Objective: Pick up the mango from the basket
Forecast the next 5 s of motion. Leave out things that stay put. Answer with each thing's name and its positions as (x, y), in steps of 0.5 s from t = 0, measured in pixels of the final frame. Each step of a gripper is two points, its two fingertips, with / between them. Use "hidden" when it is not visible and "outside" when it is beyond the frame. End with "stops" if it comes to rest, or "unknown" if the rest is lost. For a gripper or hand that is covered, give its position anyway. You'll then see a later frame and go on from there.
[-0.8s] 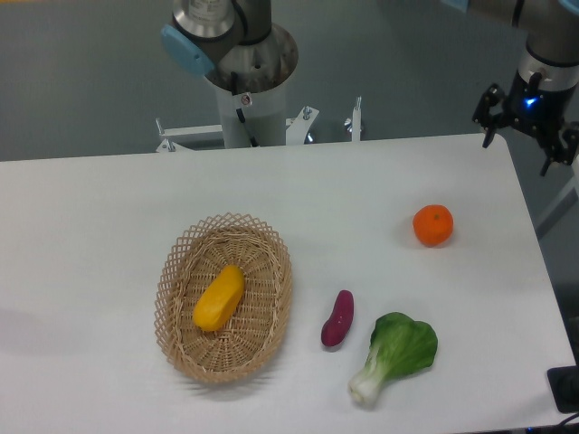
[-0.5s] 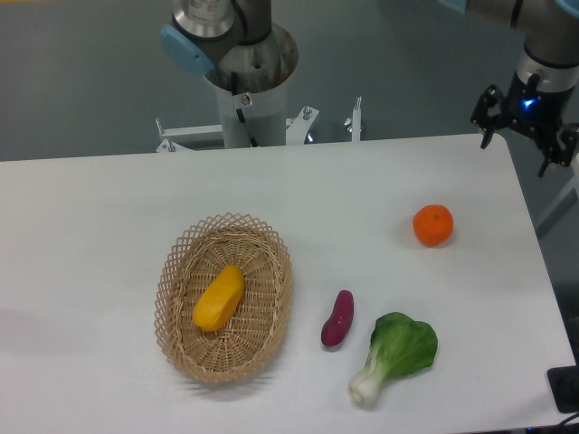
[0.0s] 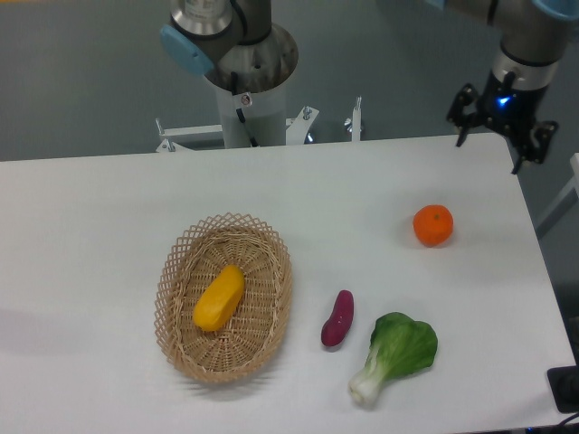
yellow mango: (219, 298) (219, 298) (219, 298) (219, 298) (219, 298) (219, 298) (215, 298) (218, 300) (262, 298) (342, 274) (411, 231)
gripper: (517, 167)/(465, 142) (433, 185)/(381, 163) (339, 237)/(288, 219) (278, 274)/(233, 253) (241, 287)/(201, 263) (239, 299)/(200, 277) (232, 300)/(204, 283) (229, 301)/(205, 287) (276, 305)/(250, 293) (363, 276)/(333, 263) (431, 233)/(401, 219)

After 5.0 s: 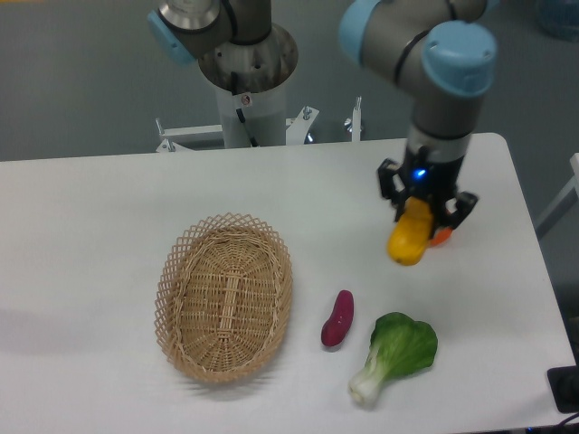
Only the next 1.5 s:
yellow mango: (411, 231) (435, 213) (460, 195) (479, 181)
gripper: (431, 233)/(401, 219) (483, 204)/(452, 189) (493, 190)/(462, 176) (501, 183)/(469, 170)

